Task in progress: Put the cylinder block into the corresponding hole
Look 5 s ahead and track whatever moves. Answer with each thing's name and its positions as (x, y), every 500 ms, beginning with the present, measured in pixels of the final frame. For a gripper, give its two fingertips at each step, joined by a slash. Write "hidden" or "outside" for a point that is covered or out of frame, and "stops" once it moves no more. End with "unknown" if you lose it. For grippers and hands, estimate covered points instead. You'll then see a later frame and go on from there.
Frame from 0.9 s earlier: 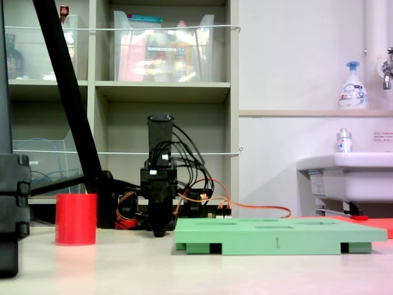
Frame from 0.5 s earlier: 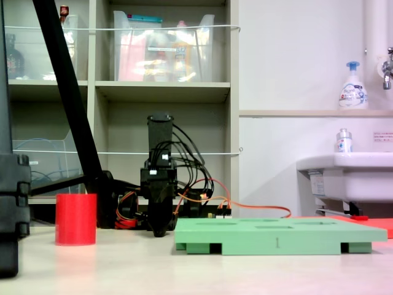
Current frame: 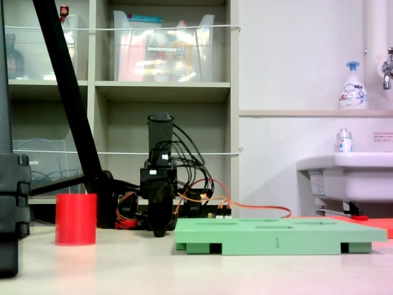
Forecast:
red cylinder block: (76, 219) (76, 219) (76, 219) (76, 219) (76, 219) (78, 217) (83, 212) (104, 189) (150, 140) (196, 166) (205, 182)
gripper: (162, 263)/(163, 245) (143, 238)/(157, 203) (123, 227)/(155, 181) (113, 251)/(143, 204) (92, 264)/(121, 215) (78, 270)/(99, 236) (80, 271)/(101, 238) (82, 221)/(108, 183) (139, 186)/(168, 150) (184, 212)/(214, 177) (201, 226)/(231, 192)

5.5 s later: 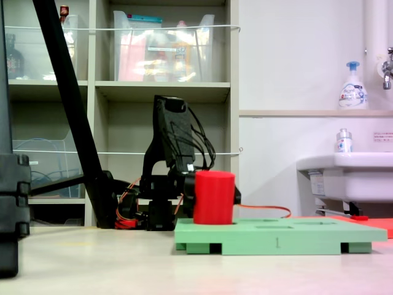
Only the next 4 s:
red cylinder block: (214, 198) (218, 204) (218, 208) (215, 214) (214, 219) stops
gripper: (200, 242)/(232, 209) (206, 255)/(239, 222) (203, 258)/(236, 225) (202, 261)/(234, 227) (185, 266)/(223, 225) (164, 249)/(201, 207) (143, 197)/(160, 161) (153, 235)/(150, 201) (164, 264)/(162, 245)

